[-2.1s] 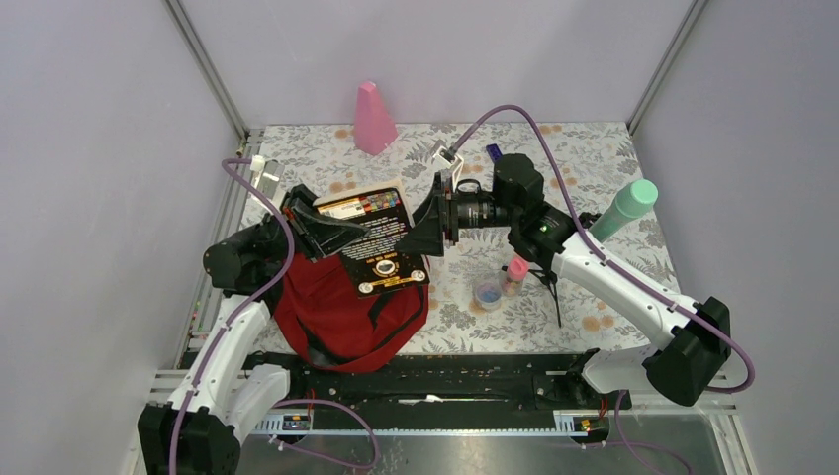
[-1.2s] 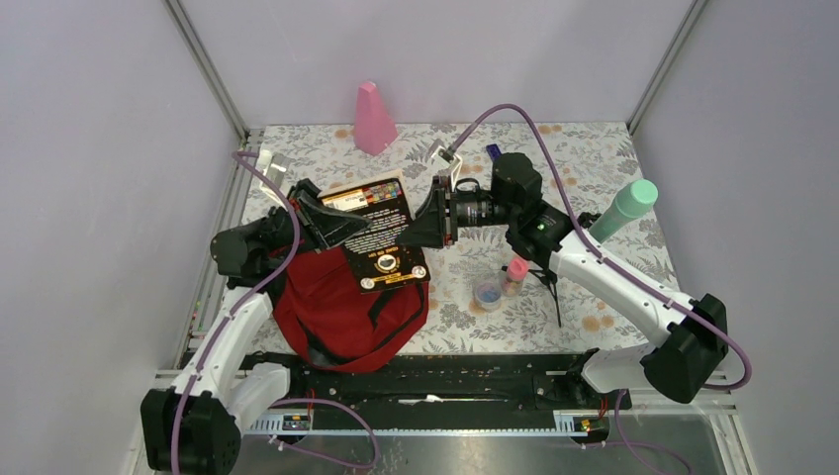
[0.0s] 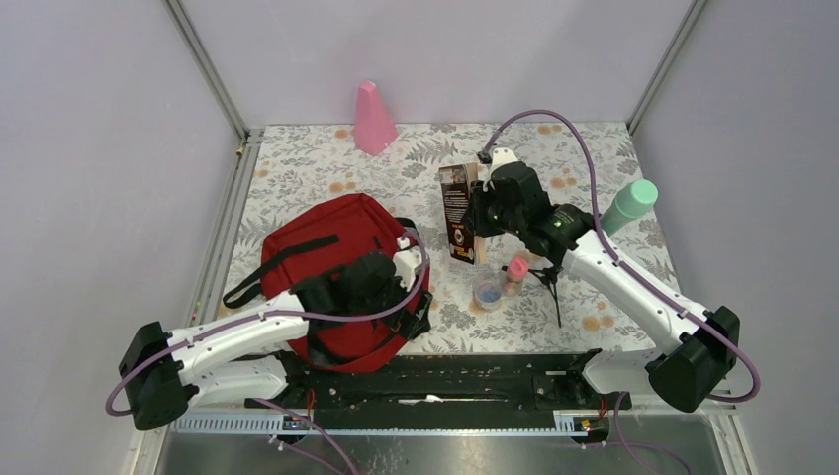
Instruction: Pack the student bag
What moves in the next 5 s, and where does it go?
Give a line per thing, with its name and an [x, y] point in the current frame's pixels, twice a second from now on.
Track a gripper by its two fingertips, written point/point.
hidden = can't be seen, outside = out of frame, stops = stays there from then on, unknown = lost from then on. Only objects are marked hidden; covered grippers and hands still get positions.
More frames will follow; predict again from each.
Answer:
black paperback book: [463, 214] [463, 216] [462, 217] [445, 228] [418, 250] [392, 273] [381, 253] [370, 247] hidden hidden hidden
robot's left gripper: [403, 301]/[429, 325] [402, 300]/[420, 315] [399, 288]/[400, 288] [360, 207]/[361, 207] [346, 189]/[346, 189] [355, 190]/[356, 190] [376, 192]/[377, 192] [387, 196]/[388, 196] [390, 198]/[390, 199] [387, 200]/[387, 201] [382, 201]/[383, 201]
robot's right gripper: [464, 219]/[470, 218] [465, 222]/[471, 221] [465, 223]/[471, 222] [449, 231]/[454, 230] [422, 259]/[427, 258] [395, 279]/[400, 278] [385, 257]/[390, 257] [372, 250]/[377, 251] [352, 247]/[358, 247] [354, 256]/[381, 252] [365, 261]/[394, 252]

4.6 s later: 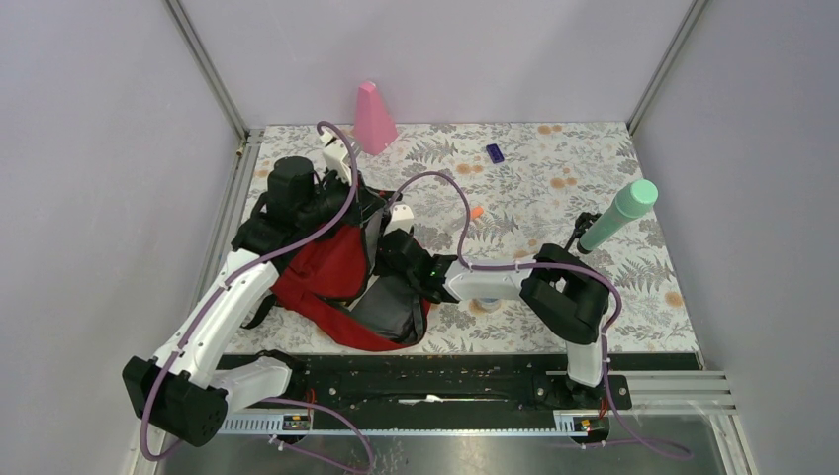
robot's left gripper: [386, 200]/[386, 200] [379, 199]/[381, 200] [337, 204]/[372, 212] [301, 253]/[336, 240] [293, 280]/[324, 258] [291, 278]/[321, 255] [289, 278]/[318, 256] [298, 291]/[325, 268] stops
robot's right gripper: [356, 258]/[384, 252] [365, 261]/[393, 250] [380, 270]/[408, 256] [398, 291]/[425, 274] [407, 291]/[442, 277] [407, 290]/[419, 287] [420, 254]/[420, 254] [423, 245]/[449, 237] [387, 296]/[400, 279] [364, 333]/[371, 316] [359, 334]/[368, 313]

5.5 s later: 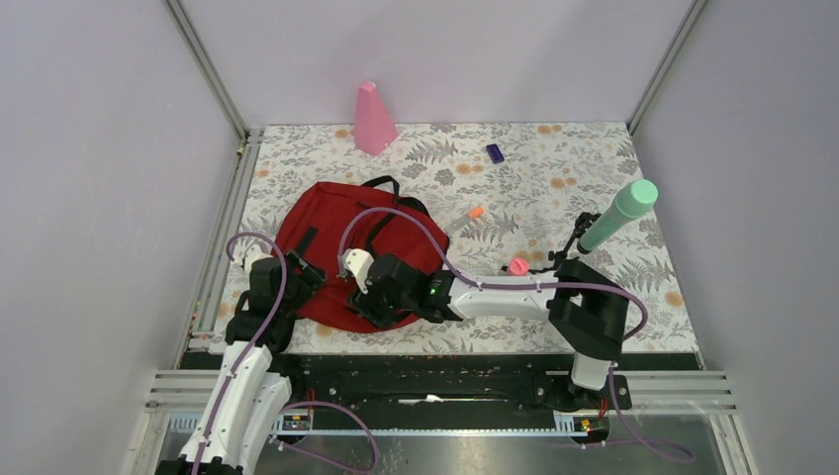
robot's left gripper: [304, 290]/[322, 272] [304, 291]/[322, 273] [305, 290]/[322, 273] [307, 288]/[320, 274] [313, 276]/[315, 275] [312, 267]/[312, 267] [308, 263]/[308, 262] [301, 260]/[301, 259] [295, 261]/[296, 260] [274, 252]/[299, 230] [373, 262]/[399, 275]
robot's right gripper: [363, 313]/[373, 294] [363, 323]/[371, 305] [357, 314]/[362, 304] [360, 310]/[360, 310] [359, 302]/[359, 302] [371, 298]/[371, 298] [385, 292]/[385, 292] [400, 292]/[400, 292] [425, 282]/[425, 282] [433, 282]/[433, 282] [430, 276]/[430, 276]

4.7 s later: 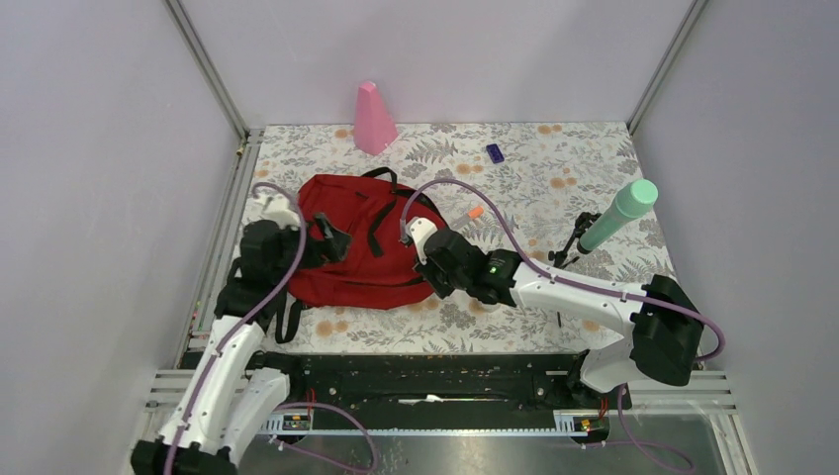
robot's left gripper: [319, 241]/[350, 236] [388, 266]/[411, 289] [403, 257]/[424, 286] [404, 263]/[428, 288] [414, 271]/[427, 283] [411, 278]/[411, 279] [395, 282]/[396, 282] [371, 283]/[394, 293] [407, 251]/[441, 265] [425, 253]/[450, 262] [430, 263]/[445, 269]
robot's right gripper: [430, 278]/[430, 278] [436, 274]/[436, 274] [440, 276]/[440, 276] [441, 273]/[441, 273] [442, 273]/[442, 273] [446, 259]/[446, 259] [452, 244]/[452, 244] [452, 232]/[452, 232] [450, 240]/[450, 240] stops

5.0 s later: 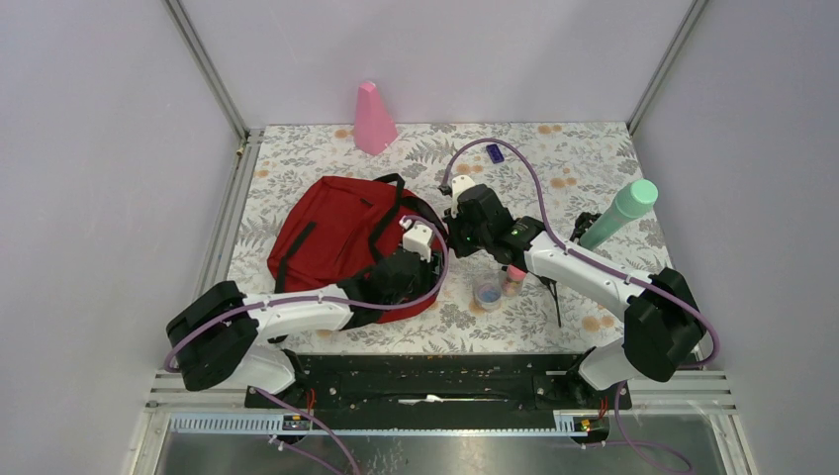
robot's left gripper: [430, 263]/[444, 269] [436, 266]/[437, 266] [431, 273]/[432, 273] [421, 283]/[422, 283] [406, 294]/[407, 294] [401, 283]/[428, 292] [411, 258]/[436, 266] [431, 260]/[433, 261] [428, 267]/[429, 267] [420, 278]/[420, 278] [417, 286]/[417, 286]
robot's right gripper: [450, 242]/[450, 242] [452, 241]/[452, 241] [452, 239]/[452, 239] [451, 242]/[451, 242] [436, 241]/[436, 241] [438, 240]/[438, 240] [440, 241]/[440, 241] [440, 241]/[440, 241] [440, 239]/[440, 239] [436, 242]/[436, 242] [431, 242]/[431, 242]

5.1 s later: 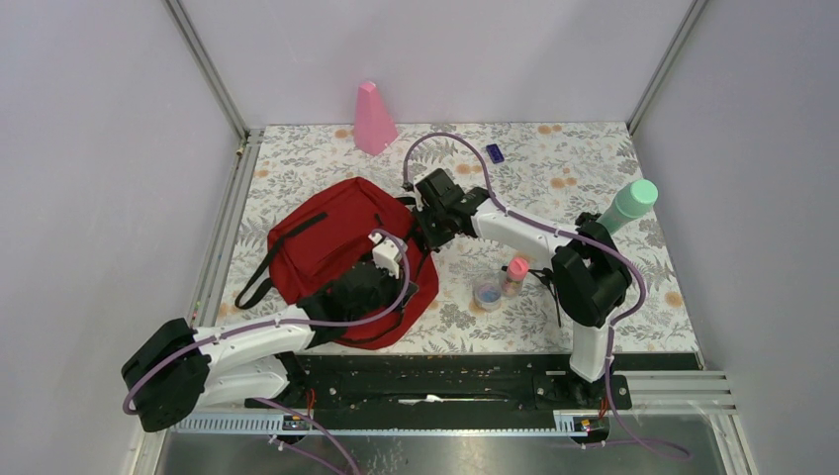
robot's left gripper: [418, 288]/[418, 288] [420, 301]/[421, 301] [424, 315]/[424, 315] [424, 315]/[426, 316] [407, 253]/[438, 267] [358, 233]/[393, 236] [375, 252]/[391, 254] [379, 255]/[392, 255] [373, 255]/[396, 255] [318, 249]/[353, 238] [304, 279]/[331, 260]
robot's right gripper: [430, 242]/[430, 242] [434, 241]/[434, 241] [435, 238]/[435, 238] [435, 238]/[435, 238] [430, 202]/[456, 188] [415, 210]/[440, 201] [402, 220]/[421, 214] [386, 225]/[402, 218] [396, 225]/[396, 225] [393, 226]/[393, 226] [381, 236]/[381, 236]

